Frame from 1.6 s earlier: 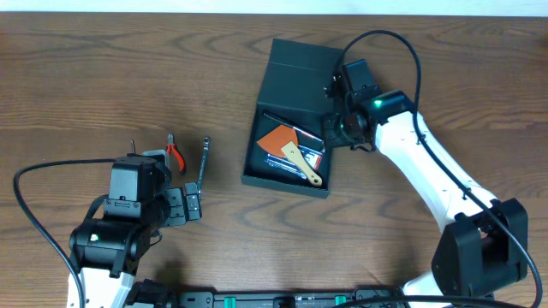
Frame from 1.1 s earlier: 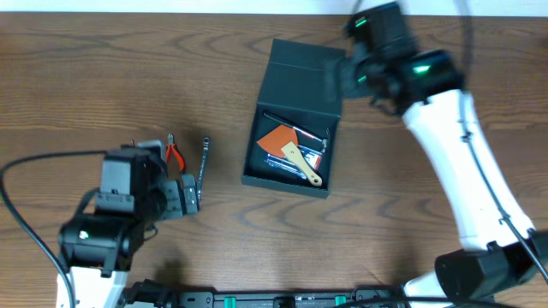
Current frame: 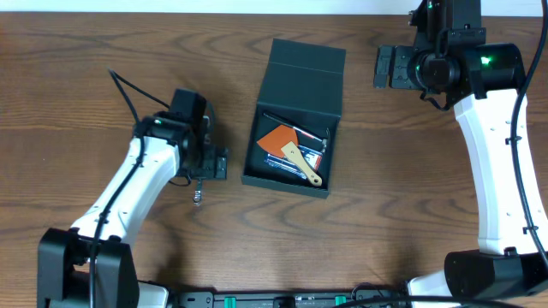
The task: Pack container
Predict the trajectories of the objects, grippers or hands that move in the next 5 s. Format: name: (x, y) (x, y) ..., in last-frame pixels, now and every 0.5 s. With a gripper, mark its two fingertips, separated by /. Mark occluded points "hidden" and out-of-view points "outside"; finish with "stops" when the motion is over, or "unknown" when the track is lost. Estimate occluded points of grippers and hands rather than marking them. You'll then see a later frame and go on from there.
silver wrench: (202, 170) (202, 170) (202, 170) (202, 170) (202, 170) (202, 170) (204, 171) (204, 171) (203, 166) (254, 154) (296, 145)
left gripper: (176, 163)/(222, 163) (181, 167)/(223, 169) (185, 172)/(224, 175) (190, 173)/(220, 176) (196, 173)/(213, 175) (199, 173)/(209, 175) (200, 173)/(209, 175) (200, 173)/(209, 175) (199, 166)/(208, 168) (246, 154)/(252, 160) (285, 144)/(289, 153)
right gripper: (379, 67)/(441, 68) (379, 69)/(441, 71) (379, 71)/(441, 73) (379, 72)/(441, 74) (379, 72)/(441, 74) (379, 72)/(441, 74) (379, 72)/(441, 74) (379, 72)/(441, 74) (380, 72)/(442, 74) (383, 72)/(444, 75) (394, 72)/(454, 76)

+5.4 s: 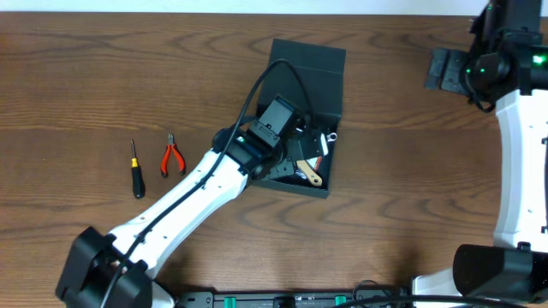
silver wrench: (303, 147) (301, 151) (290, 147) stops
left gripper: (293, 145)/(296, 155) (293, 148)/(296, 157) (282, 143)/(286, 156) (267, 136)/(275, 163) (205, 131)/(240, 149) (157, 133)/(212, 133) (165, 138)/(215, 138) (168, 140)/(218, 137) (169, 146)/(218, 141) (172, 157)/(218, 149) (173, 158)/(213, 150)

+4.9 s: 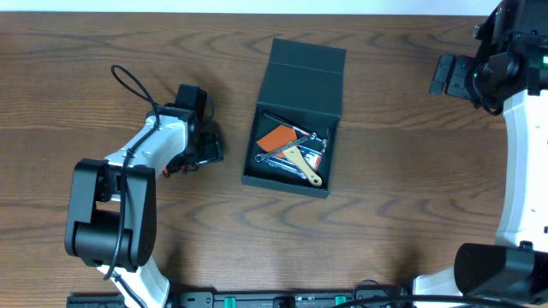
red-handled pliers: (174, 157) (175, 156) (177, 156) (178, 156) hidden hidden hidden hidden hidden (278, 166) (277, 167)
left gripper: (173, 158)/(214, 150) (176, 159)/(208, 151) (178, 159)/(202, 152) (180, 159)/(196, 153) (180, 158)/(195, 152) (184, 156)/(199, 152) (195, 150)/(210, 152) (252, 155)/(259, 167) (270, 158)/(278, 172) (238, 150)/(262, 176) (155, 154)/(210, 166)

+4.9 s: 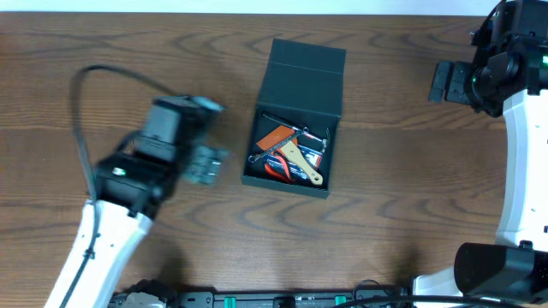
left gripper: (158, 152)/(214, 167) (144, 159)/(196, 165) (130, 166)/(177, 163) (127, 171)/(174, 165) (128, 172)/(175, 168) (128, 169)/(175, 163) (124, 168)/(170, 161) (122, 171)/(168, 163) (124, 172)/(166, 164) (133, 171)/(158, 165) (140, 170)/(152, 167)
right gripper: (434, 81)/(493, 90) (434, 82)/(493, 91) (434, 84)/(493, 92) (434, 86)/(493, 94) (433, 88)/(493, 96) (433, 89)/(493, 96) (433, 91)/(493, 98) stops

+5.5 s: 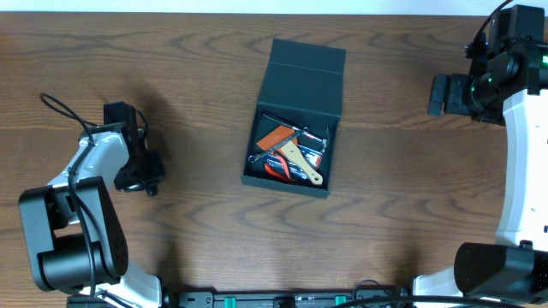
black and yellow screwdriver: (146, 169) hidden (304, 115) (301, 130) (296, 148) stops
left gripper: (141, 171)/(152, 168) (176, 136)/(188, 137) (249, 119)/(257, 125) (287, 131)/(292, 140) (279, 138)/(287, 159) (252, 116)/(265, 150) (218, 106)/(223, 129) (210, 105)/(210, 113) (220, 99)/(220, 103) (230, 92)/(230, 95) (237, 82)/(237, 86)
right gripper: (433, 94)/(493, 100) (433, 94)/(493, 100) (433, 94)/(493, 100) (433, 94)/(493, 100) (433, 94)/(493, 100) (429, 70)/(478, 75) (418, 61)/(436, 67) (390, 73)/(393, 78) (372, 85)/(373, 89) (364, 95)/(365, 99) (355, 96)/(356, 100)

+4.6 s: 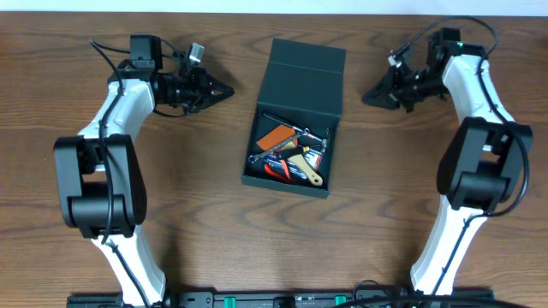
dark box with hinged lid: (295, 119) (295, 119) (295, 119) (295, 119) (295, 119) (295, 119) (295, 119) (293, 117) (292, 115) (292, 110) (292, 104)
left gripper: (233, 90)/(233, 93) (239, 79)/(239, 83) (241, 82)/(241, 85) (241, 77)/(241, 81) (239, 75)/(239, 79) (242, 89)/(242, 93) (243, 95)/(243, 98) stops
right gripper: (362, 98)/(363, 101) (352, 96)/(353, 99) (350, 87)/(351, 90) (354, 69)/(354, 73) (359, 65)/(359, 68) (357, 95)/(357, 98) (344, 105)/(344, 108) (339, 94)/(339, 97) (331, 94)/(331, 97) (326, 91)/(326, 94) (325, 85)/(325, 88)

